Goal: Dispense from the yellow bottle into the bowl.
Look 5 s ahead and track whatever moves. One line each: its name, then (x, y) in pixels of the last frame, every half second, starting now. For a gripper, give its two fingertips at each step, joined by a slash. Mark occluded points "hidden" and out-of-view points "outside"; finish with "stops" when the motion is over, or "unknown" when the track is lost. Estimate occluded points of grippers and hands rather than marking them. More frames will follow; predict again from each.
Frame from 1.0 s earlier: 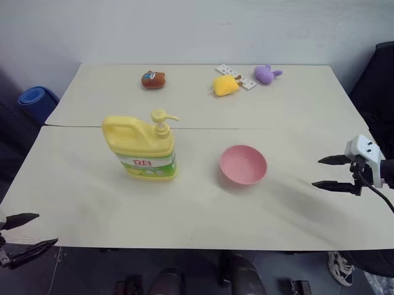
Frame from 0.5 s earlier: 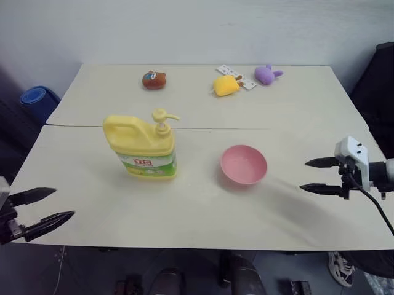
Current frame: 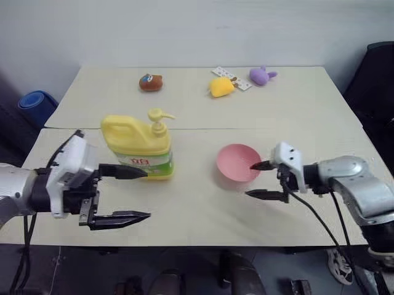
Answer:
pink bowl: (239, 163) (236, 162) (238, 162) (227, 128) (188, 115) (177, 119) (172, 117) (185, 124) (181, 129) (179, 125) (179, 126)
left gripper: (148, 175)/(151, 215) (163, 178)/(161, 218) (161, 175)/(159, 214) (140, 116)/(142, 158) (126, 81)/(128, 90) (140, 104)/(140, 107) (142, 105)/(142, 108) (143, 108)/(143, 111) (143, 110)/(143, 112) (147, 109)/(147, 112) (147, 112)/(147, 115)
right gripper: (249, 168)/(244, 193) (231, 171)/(227, 186) (230, 176)/(227, 181) (227, 143)/(222, 149) (196, 128)/(193, 138) (188, 133)/(187, 143) (185, 133)/(185, 143) (199, 139)/(199, 149) (196, 144)/(197, 154) stops

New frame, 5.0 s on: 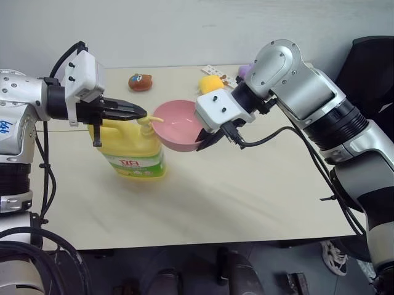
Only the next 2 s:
pink bowl: (179, 126) (179, 127) (180, 130) (190, 127) (230, 155)
left gripper: (147, 112)/(147, 115) (147, 114)/(147, 117) (149, 117)/(149, 119) (140, 82)/(143, 98) (100, 169)/(102, 213)
right gripper: (196, 141)/(196, 151) (196, 141)/(196, 152) (195, 144)/(195, 154) (204, 142)/(203, 152) (233, 171)/(231, 178)

